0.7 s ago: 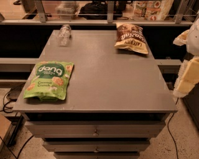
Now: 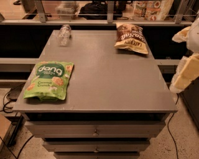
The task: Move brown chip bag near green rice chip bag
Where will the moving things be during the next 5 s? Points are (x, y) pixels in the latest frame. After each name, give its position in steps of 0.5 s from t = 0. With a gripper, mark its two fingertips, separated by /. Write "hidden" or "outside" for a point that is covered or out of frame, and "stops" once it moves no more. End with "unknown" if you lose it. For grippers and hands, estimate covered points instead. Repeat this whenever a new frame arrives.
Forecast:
robot gripper: (173, 89)/(173, 39) (166, 73)/(171, 27) (159, 57)/(168, 16) (154, 53)/(163, 17) (142, 44)/(151, 17) (132, 40)/(142, 21) (128, 43)/(137, 28) (126, 45)/(134, 31) (126, 48)/(134, 33) (126, 49)/(133, 37) (126, 40)/(130, 34)

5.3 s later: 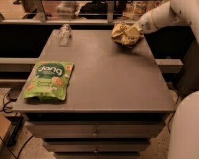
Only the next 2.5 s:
brown chip bag: (126, 34) (112, 30) (102, 31) (95, 34) (87, 40) (76, 53)
robot gripper: (126, 33)/(128, 29) (113, 24)/(115, 21) (103, 22)/(106, 18) (95, 25)/(98, 21) (87, 33)/(90, 29) (75, 48)/(77, 43)

